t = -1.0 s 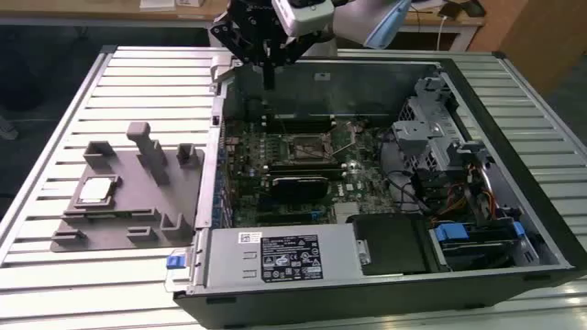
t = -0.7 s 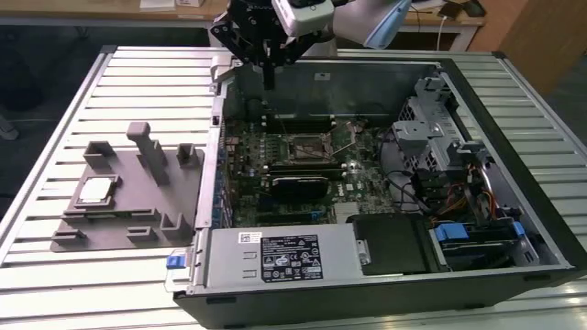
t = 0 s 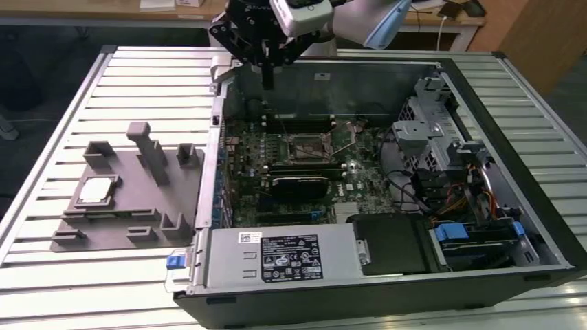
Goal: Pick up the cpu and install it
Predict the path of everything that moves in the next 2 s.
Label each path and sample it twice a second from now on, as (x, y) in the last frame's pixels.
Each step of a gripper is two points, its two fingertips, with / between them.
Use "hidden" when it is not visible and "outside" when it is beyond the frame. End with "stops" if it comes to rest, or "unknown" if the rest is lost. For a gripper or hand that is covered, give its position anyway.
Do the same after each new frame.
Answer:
gripper: (270, 93)/(270, 93) (267, 93)/(267, 93) (262, 93)/(262, 93) (255, 94)/(255, 94) (246, 94)/(245, 94)

